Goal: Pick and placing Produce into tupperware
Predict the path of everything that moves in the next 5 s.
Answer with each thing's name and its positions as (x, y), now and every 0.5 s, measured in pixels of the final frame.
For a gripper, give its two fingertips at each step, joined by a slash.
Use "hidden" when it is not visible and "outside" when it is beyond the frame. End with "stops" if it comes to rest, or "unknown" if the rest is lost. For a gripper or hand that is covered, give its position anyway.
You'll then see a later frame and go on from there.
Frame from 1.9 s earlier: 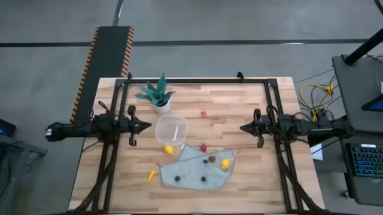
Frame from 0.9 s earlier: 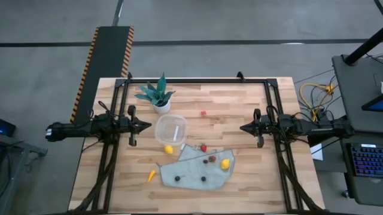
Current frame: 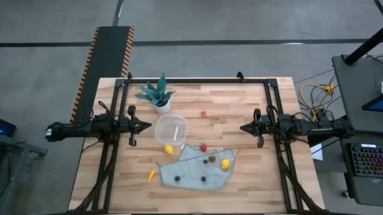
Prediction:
robot's left gripper: (151, 125)/(151, 125) (151, 125)/(151, 125) (151, 125)/(151, 125) (151, 125)/(151, 125) (151, 124)/(151, 124) (151, 124)/(151, 124) (149, 119)/(149, 120) (151, 112)/(152, 119) (153, 113)/(154, 120) stops
robot's right gripper: (240, 128)/(240, 128) (240, 128)/(240, 128) (240, 128)/(240, 128) (240, 127)/(240, 127) (240, 127)/(240, 127) (240, 124)/(240, 124) (241, 120)/(241, 116) (227, 117)/(230, 107) (209, 113)/(213, 104) (202, 115)/(206, 107) (200, 116)/(203, 109)

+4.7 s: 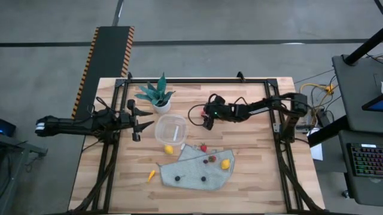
small pink fruit cube: (203, 113) (203, 113) (203, 113) (203, 113) (203, 113) (203, 113) (195, 116) (187, 119) (180, 123) (178, 126) (178, 128)
robot's right gripper: (202, 116)/(205, 108) (200, 116)/(203, 109) (202, 115)/(205, 109) (202, 115)/(205, 109) (202, 113)/(204, 110) (202, 113)/(203, 110) (192, 112)/(194, 109) (183, 121)/(183, 117) (178, 125)/(178, 122) stops

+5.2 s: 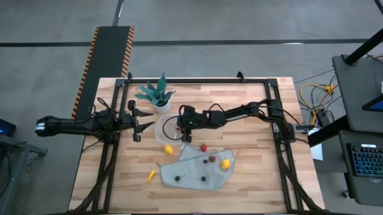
small pink fruit cube: (178, 129) (179, 137) stops
robot's right gripper: (177, 128)/(177, 123) (177, 125)/(178, 119) (190, 124)/(191, 117) (208, 125)/(209, 119) (227, 139)/(226, 133) (239, 163)/(235, 156) (233, 162)/(228, 148) (231, 163)/(226, 151) (228, 166)/(224, 154) (225, 171)/(221, 159) (227, 170)/(223, 159)

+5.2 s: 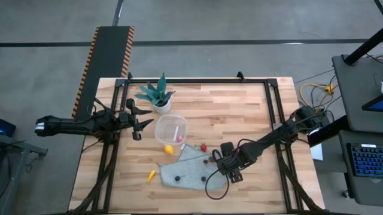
yellow lemon: hidden hidden hidden hidden hidden hidden hidden (209, 149) (205, 145) (201, 141) (196, 136)
robot's right gripper: (226, 171)/(223, 159) (227, 171)/(223, 159) (226, 170)/(223, 160) (226, 169)/(223, 161) (226, 169)/(223, 161) (223, 169)/(221, 162) (217, 164)/(215, 156) (207, 153)/(206, 145) (201, 146)/(201, 137) (200, 145)/(201, 137) (197, 139)/(197, 130)

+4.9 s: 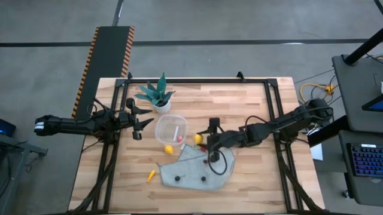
yellow lemon: (198, 139) (188, 127) (180, 125) (176, 126) (178, 128) hidden hidden (178, 129) hidden (182, 131) (182, 131)
robot's right gripper: (197, 142)/(197, 134) (188, 130)/(188, 122) (175, 127)/(175, 119) (176, 130)/(175, 123) (178, 132)/(177, 125) (180, 133)/(178, 125) (180, 133)/(178, 125) (180, 133)/(178, 125) (179, 133)/(178, 125) (180, 130)/(179, 121) (197, 133)/(195, 123)

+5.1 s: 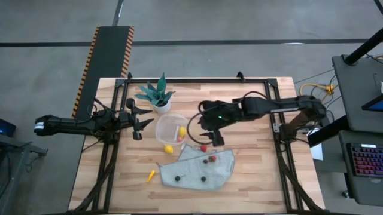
robot's right gripper: (201, 134)/(199, 124) (213, 144)/(210, 134) (215, 151)/(212, 142) (212, 155)/(210, 146) (210, 158)/(208, 149) (209, 162)/(206, 154) (210, 164)/(208, 156) stops

